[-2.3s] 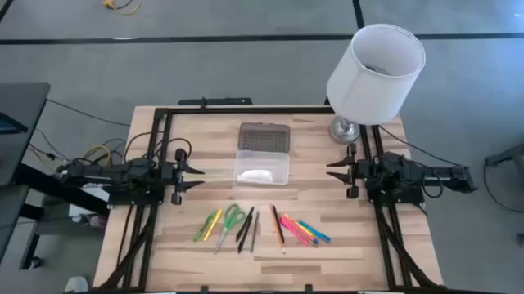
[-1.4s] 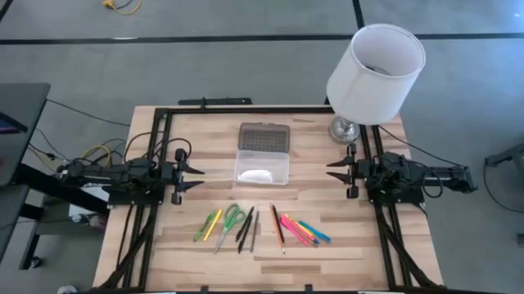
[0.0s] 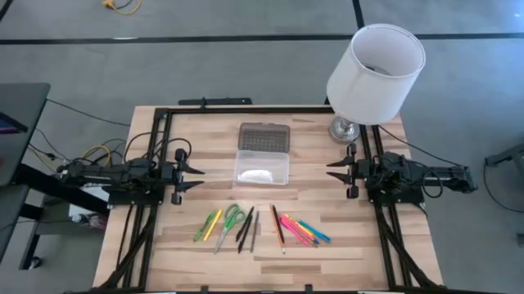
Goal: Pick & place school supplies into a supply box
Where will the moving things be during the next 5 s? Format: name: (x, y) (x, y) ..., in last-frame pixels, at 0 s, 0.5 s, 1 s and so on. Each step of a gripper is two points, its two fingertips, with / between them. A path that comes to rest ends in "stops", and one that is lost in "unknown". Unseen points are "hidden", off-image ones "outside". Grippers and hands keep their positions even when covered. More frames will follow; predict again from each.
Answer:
robot's left gripper: (205, 174)/(204, 181) (205, 174)/(204, 181) (205, 177)/(203, 183) (204, 177)/(203, 183) (184, 165)/(183, 173) (185, 155)/(184, 164) (221, 182)/(220, 189) (218, 204)/(219, 211) (209, 220)/(211, 226) stops
robot's right gripper: (326, 173)/(326, 166) (326, 173)/(326, 167) (329, 170)/(328, 165) (337, 169)/(335, 163) (339, 165)/(337, 158) (321, 154)/(321, 147) (303, 170)/(302, 163) (293, 181)/(293, 175) (286, 183)/(285, 177) stops

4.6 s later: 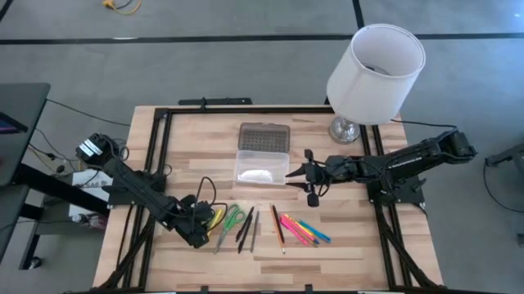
robot's left gripper: (206, 222)/(208, 227) (206, 219)/(208, 225) (207, 220)/(208, 226) (206, 221)/(207, 227) (203, 214)/(206, 219) (202, 215)/(203, 216) (203, 207)/(204, 208) (201, 199)/(201, 200) (206, 191)/(207, 192) (245, 169)/(245, 169) (255, 160)/(255, 161)

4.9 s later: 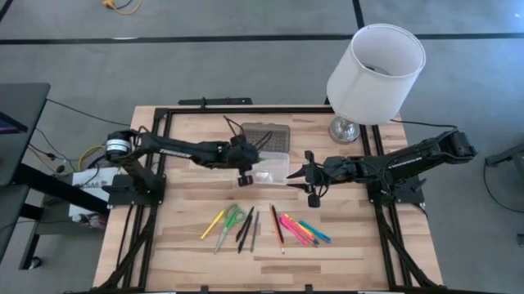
blue pen: (315, 231) (315, 231) (315, 231) (315, 231) (315, 231) (315, 231) (315, 231) (315, 231) (315, 231) (316, 227) (316, 219)
robot's left gripper: (254, 161)/(254, 161) (256, 160)/(257, 161) (257, 158)/(258, 165) (247, 179)/(246, 189) (229, 205)/(229, 215) (225, 213)/(224, 223) stops
robot's right gripper: (287, 185)/(287, 178) (287, 184)/(286, 178) (288, 185)/(288, 179) (292, 191)/(292, 185) (301, 204)/(302, 198) (314, 226)/(314, 220) (312, 231)/(313, 225) (316, 235)/(317, 229) (317, 236)/(318, 230) (317, 232)/(318, 227) (316, 221)/(317, 215)

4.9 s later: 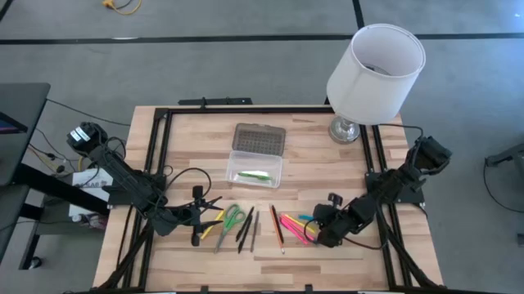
blue pen: (316, 220) (314, 215) (313, 210) (313, 209) (313, 209) (316, 210) (311, 209) (290, 188) (272, 172) (264, 167) (259, 168)
robot's right gripper: (316, 221)/(318, 216) (313, 219)/(314, 213) (310, 212)/(312, 207) (311, 210)/(312, 206) (314, 212)/(315, 210) (316, 212)/(316, 210) (313, 212)/(314, 210) (287, 194)/(287, 192) (266, 171)/(266, 169) (258, 167)/(259, 165) (257, 168)/(259, 162)

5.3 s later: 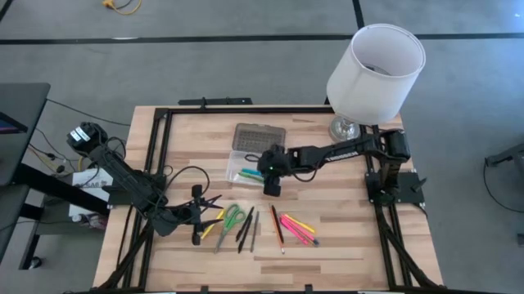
robot's left gripper: (223, 209)/(224, 219) (223, 209)/(223, 219) (223, 209)/(223, 219) (223, 209)/(223, 219) (222, 212)/(222, 221) (217, 216)/(217, 225) (213, 218)/(214, 226) (217, 221)/(219, 229) (219, 218)/(220, 226) stops
robot's right gripper: (263, 175)/(264, 167) (269, 175)/(270, 169) (277, 181)/(277, 174) (279, 178)/(280, 172) (274, 183)/(275, 176) (286, 218)/(284, 211) (306, 224)/(305, 217) (314, 228)/(315, 220) (318, 231)/(318, 224) (315, 235)/(315, 227) (317, 238)/(317, 230)

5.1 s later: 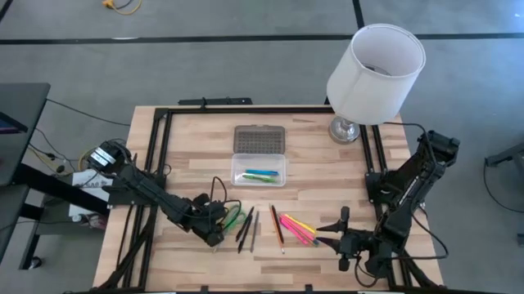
yellow pen: hidden hidden hidden hidden hidden (214, 220) (214, 218) (215, 214) (216, 211) stops
robot's left gripper: (220, 217)/(223, 225) (216, 216)/(219, 223) (215, 217)/(216, 223) (213, 217)/(214, 220) (209, 218)/(210, 220) (206, 217)/(207, 220) (205, 211)/(207, 216) (211, 209)/(212, 217) (214, 210)/(214, 218) stops

